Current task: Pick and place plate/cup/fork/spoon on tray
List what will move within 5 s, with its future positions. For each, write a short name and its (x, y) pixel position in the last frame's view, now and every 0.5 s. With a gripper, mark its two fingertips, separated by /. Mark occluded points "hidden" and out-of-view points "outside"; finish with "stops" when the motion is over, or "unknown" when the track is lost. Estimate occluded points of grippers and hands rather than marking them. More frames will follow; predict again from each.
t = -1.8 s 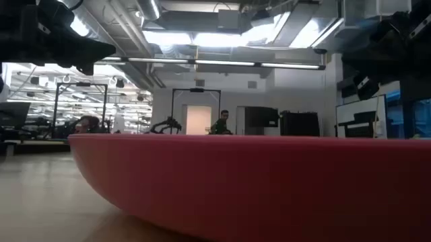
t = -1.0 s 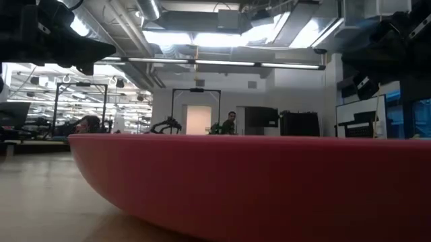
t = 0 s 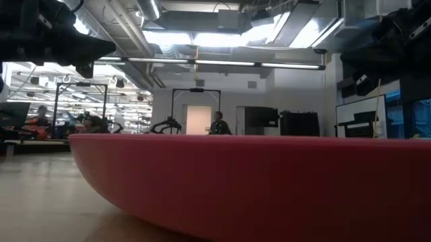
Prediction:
robot's left gripper: (114, 48)/(114, 48) (113, 53)/(113, 53) (113, 54)/(113, 54) (113, 56)/(113, 56) (113, 56)/(113, 56) (113, 59)/(113, 59) (113, 59)/(113, 59) (113, 63)/(113, 63) stops
robot's right gripper: (320, 55)/(320, 56) outside outside outside outside outside outside outside outside outside outside

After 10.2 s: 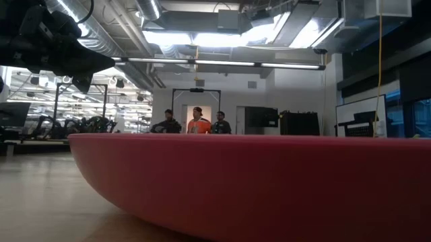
red textured cup: hidden hidden hidden (428, 71) (377, 43) (317, 72) (307, 85) (304, 106) (320, 123) (326, 130) (327, 133)
robot's right gripper: outside outside outside outside (350, 37)/(351, 37) (307, 55)/(307, 55) (294, 62)/(294, 62) (296, 89)/(297, 89) (310, 106)/(310, 106) (318, 111)/(319, 111) (316, 111)/(320, 111)

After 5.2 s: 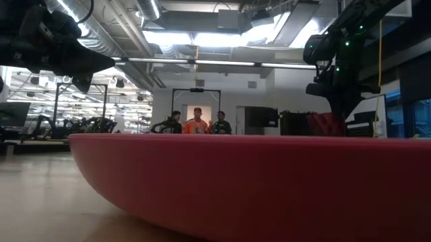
pink plate: (290, 186) (290, 186) (290, 186) (290, 186) (290, 186) (290, 186) (279, 186) (271, 187) stops
robot's right gripper: (317, 110)/(322, 110) (317, 93)/(322, 93) (303, 72)/(305, 75) (307, 67)/(308, 73) (332, 101)/(336, 109) (329, 139)/(336, 147) (318, 152)/(325, 160) (304, 128)/(309, 137) (275, 67)/(277, 80) (284, 45)/(289, 53) (293, 103)/(298, 106)

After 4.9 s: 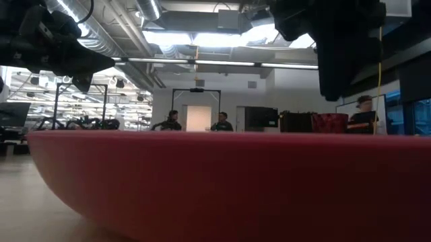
pink plate: (271, 187) (271, 187) (275, 165) (287, 112) (269, 184) (299, 161) (228, 91) (256, 122) (263, 141) (266, 148) (265, 149)
robot's right gripper: (294, 99)/(299, 103) (297, 107)/(302, 109) (296, 133)/(301, 135) (303, 161)/(308, 163) (299, 161)/(300, 161) (285, 115)/(286, 115) (253, 71)/(253, 71) (273, 93)/(274, 93) (280, 99)/(283, 99) (275, 97)/(278, 97) (257, 65)/(259, 68)

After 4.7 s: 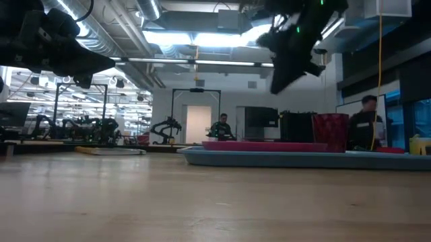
robot's left gripper: (113, 64)/(113, 64) (113, 64)/(113, 64) (113, 64)/(113, 64) (113, 64)/(113, 64) (113, 64)/(113, 64) (113, 64)/(113, 64) (114, 52)/(114, 52) (110, 15)/(110, 15) outside (70, 31)/(70, 31) outside
robot's right gripper: (258, 84)/(260, 85) (260, 58)/(262, 62) (280, 53)/(278, 55) (310, 29)/(305, 33) (335, 28)/(330, 32) (321, 51)/(317, 53) (314, 59)/(312, 61) stops

